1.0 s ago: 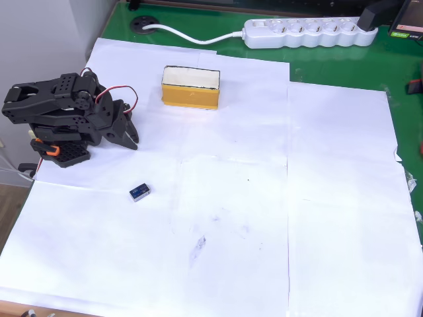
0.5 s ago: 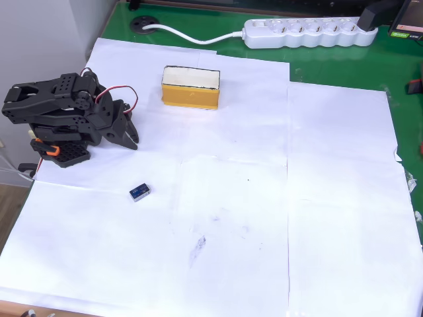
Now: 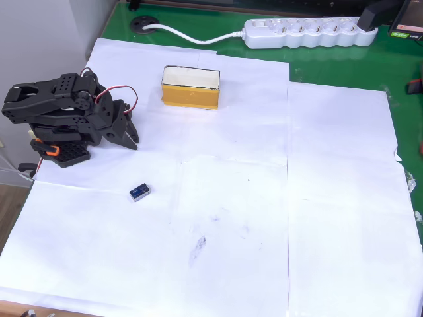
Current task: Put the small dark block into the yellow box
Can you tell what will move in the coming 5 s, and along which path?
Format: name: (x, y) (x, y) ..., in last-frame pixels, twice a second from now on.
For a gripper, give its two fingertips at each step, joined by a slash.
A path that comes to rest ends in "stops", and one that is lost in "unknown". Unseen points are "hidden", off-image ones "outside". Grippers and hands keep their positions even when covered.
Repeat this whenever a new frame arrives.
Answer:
black robot gripper: (136, 149)/(137, 143) (136, 149)/(137, 143) (136, 149)/(137, 143) (141, 143)/(143, 137) (147, 143)/(158, 137) (132, 170)/(153, 172) (130, 182)/(151, 194) (129, 188)/(144, 202) (130, 192)/(144, 209) (130, 190)/(144, 208) (133, 190)/(149, 207)

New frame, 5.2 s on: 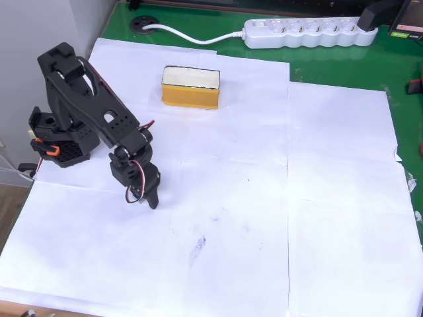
small dark blue block: (141, 193) (141, 191) (150, 158) (176, 100) (196, 56) (196, 60) hidden hidden hidden hidden hidden
black robot gripper: (135, 190)/(153, 209) (136, 187)/(148, 195) (144, 157)/(158, 162) (170, 103)/(182, 101) (194, 64)/(198, 52) (192, 68)/(196, 57) (187, 77)/(190, 57) (188, 71)/(183, 49) (170, 98)/(167, 81) (152, 125)/(152, 114) (138, 147)/(139, 139)

